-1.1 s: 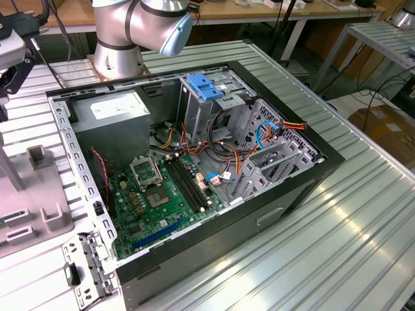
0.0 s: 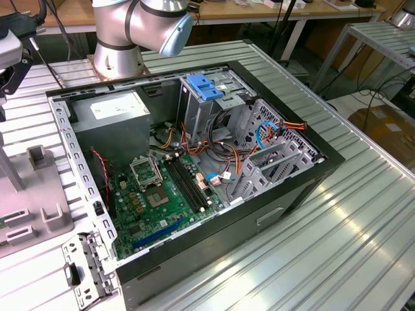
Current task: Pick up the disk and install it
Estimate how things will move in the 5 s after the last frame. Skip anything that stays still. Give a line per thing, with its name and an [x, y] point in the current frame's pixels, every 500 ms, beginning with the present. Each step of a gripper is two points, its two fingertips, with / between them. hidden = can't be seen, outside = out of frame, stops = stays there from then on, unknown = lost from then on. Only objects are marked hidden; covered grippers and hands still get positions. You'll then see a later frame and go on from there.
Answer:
gripper: [1, 119]/[1, 120] [1, 120]/[0, 120] outside outside outside outside outside outside outside stops

